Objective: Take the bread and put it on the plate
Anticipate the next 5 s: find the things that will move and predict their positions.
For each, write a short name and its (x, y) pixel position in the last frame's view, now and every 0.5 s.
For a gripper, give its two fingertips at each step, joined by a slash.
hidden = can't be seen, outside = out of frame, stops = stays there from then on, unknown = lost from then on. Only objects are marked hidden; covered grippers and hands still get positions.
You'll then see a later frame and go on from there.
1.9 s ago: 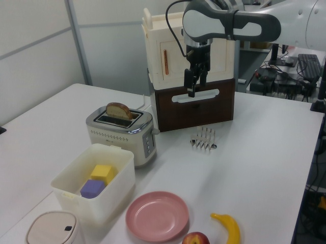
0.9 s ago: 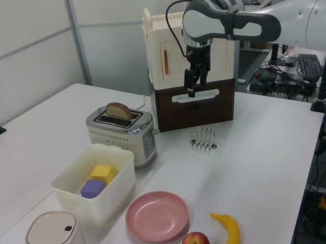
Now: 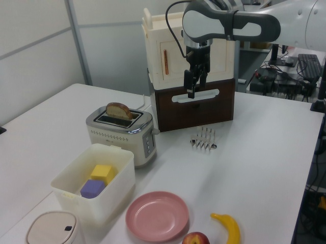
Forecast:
slice of bread: (119, 120) (119, 120) (119, 120) (119, 120) (119, 120) (119, 120) (119, 120) (119, 120) (120, 119) (121, 118) (119, 111)
gripper: (202, 87)/(192, 98) (189, 87)/(177, 96) (170, 91)/(157, 99) (151, 94)/(136, 101) (135, 100)/(118, 106) (134, 102)/(117, 107) (133, 103)/(118, 111) (129, 106)/(120, 112) (127, 108)/(123, 111) (126, 107)/(123, 109) (124, 102)/(122, 103)

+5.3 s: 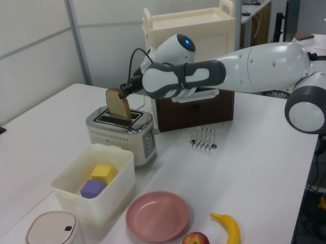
slice of bread: (119, 107) (117, 86) (123, 65) (149, 94) (163, 129) (164, 160) (163, 178) (164, 184) (153, 198) (152, 213) (153, 219)
gripper: (123, 96)/(121, 96) (124, 75)/(121, 76) (131, 53)/(129, 53) (153, 77)/(151, 77) (163, 108)/(162, 109) (158, 143)/(157, 144) (156, 161)/(155, 162) (155, 168)/(154, 169) (156, 172)/(153, 178) (155, 174)/(151, 182) (157, 165)/(149, 178)

